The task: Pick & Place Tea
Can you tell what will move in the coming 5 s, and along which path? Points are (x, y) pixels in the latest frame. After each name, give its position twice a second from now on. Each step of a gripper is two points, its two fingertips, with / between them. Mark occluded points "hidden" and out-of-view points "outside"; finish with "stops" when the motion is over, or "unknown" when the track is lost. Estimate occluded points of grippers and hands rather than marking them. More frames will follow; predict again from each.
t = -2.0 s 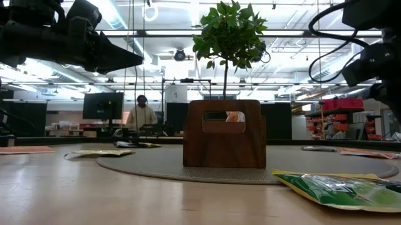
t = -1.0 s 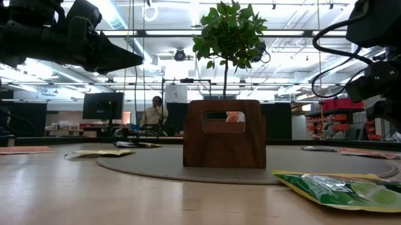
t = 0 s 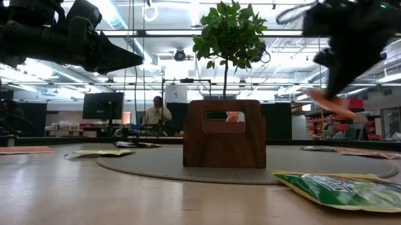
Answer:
orange tea packet: (334, 105) (273, 84) (240, 88) (213, 94) (217, 111) (222, 122) hidden hidden hidden hidden hidden
robot's right gripper: (326, 100)/(326, 100) (267, 68)/(267, 68) (230, 71)/(230, 71) (210, 83)/(210, 83) (216, 99)/(216, 99) (226, 111)/(223, 108) (232, 106)/(223, 96) (234, 87)/(229, 78) (236, 63)/(236, 62) (254, 43)/(255, 50) (284, 63)/(290, 72)

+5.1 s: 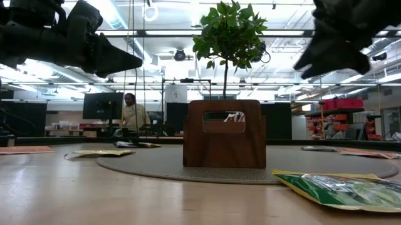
orange and white tea packet: (369, 153) (369, 153) (369, 153) (369, 153) (369, 153) (369, 153) (369, 153) (370, 153) (364, 148) (336, 123) (282, 83)
robot's left gripper: (142, 63)/(142, 62) (136, 37)/(133, 33) (111, 30)/(107, 26) (107, 33)/(103, 29) (107, 31)/(102, 27) (107, 34)/(102, 30) stops
robot's right gripper: (295, 68)/(302, 77) (325, 65)/(333, 77) (353, 90)/(365, 102) (388, 118)/outside (398, 123)/(398, 125) (396, 147)/(385, 140) outside/(390, 150) outside/(394, 161) (394, 159)/(394, 159) (336, 103)/(336, 103) (284, 57)/(284, 57)

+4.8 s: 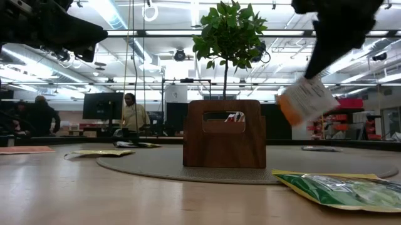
orange and white tea packet: (307, 101) (244, 57) (226, 65) (218, 82) (224, 107) (225, 117) (226, 119) (227, 124) stops
robot's right gripper: (307, 78)/(307, 78) (247, 34)/(247, 34) (228, 50)/(228, 50) (216, 62)/(216, 62) (223, 89)/(223, 89) (226, 97)/(226, 97) (225, 97)/(226, 98) (217, 93)/(227, 101) (222, 90)/(232, 98) (219, 101)/(230, 109) (224, 106)/(225, 107)

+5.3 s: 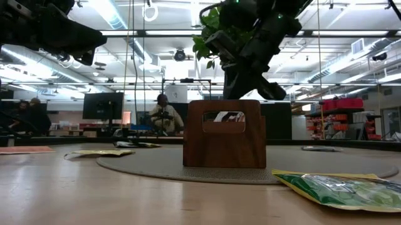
orange and white tea packet: (227, 124) (224, 119) (224, 118) (223, 123) (219, 126) stops
robot's right gripper: (223, 106)/(224, 106) (221, 98)/(221, 98) (221, 100)/(221, 100) (218, 108)/(218, 108) (217, 107)/(218, 108) (212, 89)/(220, 96) (217, 71)/(224, 77) (251, 52)/(255, 60) (349, 56)/(355, 64) outside outside

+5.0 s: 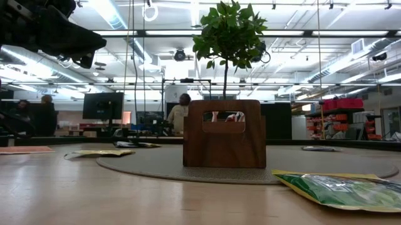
yellow and green tea packet: hidden hidden hidden hidden hidden hidden hidden hidden (378, 113) (325, 100) (268, 83)
robot's right gripper: outside outside outside outside outside outside outside outside outside (337, 100)/(337, 100) (282, 85)/(282, 85)

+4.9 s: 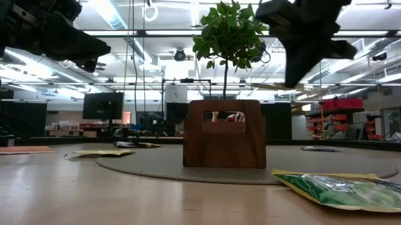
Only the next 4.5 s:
yellow and green tea packet: (274, 86) (246, 72) (230, 62) (221, 59) (216, 60) (211, 60) (205, 50) (205, 44) (207, 34) (208, 34)
robot's left gripper: (110, 49)/(106, 46) (123, 28)/(118, 22) (169, 33)/(164, 15) (200, 52)/(201, 37) (202, 51)/(202, 49) (197, 59)/(197, 59) (191, 49)/(191, 49) (192, 46)/(192, 46) (194, 36)/(193, 36) (194, 36)/(194, 36)
robot's right gripper: (288, 87)/(288, 87) (257, 72)/(257, 72) (237, 58)/(237, 58) (226, 50)/(226, 50) (223, 47)/(223, 47) (227, 37)/(228, 39) (220, 21)/(223, 35) (217, 13)/(219, 30) (214, 10)/(215, 26) (213, 17)/(213, 18)

